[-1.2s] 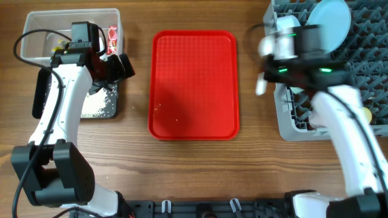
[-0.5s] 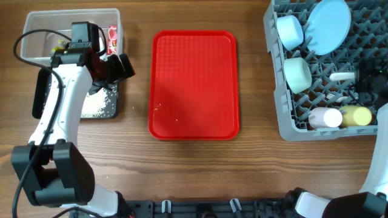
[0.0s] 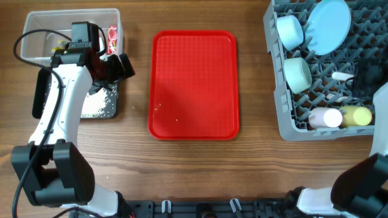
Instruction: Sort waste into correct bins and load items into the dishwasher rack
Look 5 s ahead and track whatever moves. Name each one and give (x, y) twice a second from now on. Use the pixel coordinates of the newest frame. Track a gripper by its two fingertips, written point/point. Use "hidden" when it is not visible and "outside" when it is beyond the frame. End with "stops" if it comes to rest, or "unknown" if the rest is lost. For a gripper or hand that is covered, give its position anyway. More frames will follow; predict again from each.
white plastic spoon: (355, 79) (338, 85) stops
robot's right gripper: (362, 76)/(361, 80) (364, 57)/(364, 86) (350, 40)/(364, 68) (302, 66)/(331, 71) (294, 96)/(319, 110) (290, 94)/(317, 102) (302, 113)/(315, 131) (308, 106)/(314, 121) (290, 106)/(307, 114) stops

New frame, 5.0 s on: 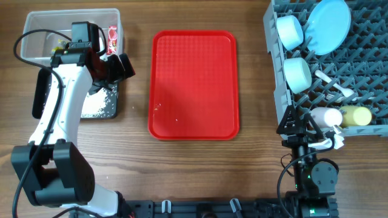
robot's left gripper: (105, 83)/(132, 71) (105, 83)/(132, 71) (105, 83)/(132, 71) (105, 83)/(131, 71) (117, 75)/(148, 67) (91, 61)/(126, 61) (92, 102)/(123, 101) (93, 113)/(123, 110) (95, 118)/(123, 113) stops
robot's right gripper: (290, 106)/(306, 114) (281, 110)/(316, 111) stops

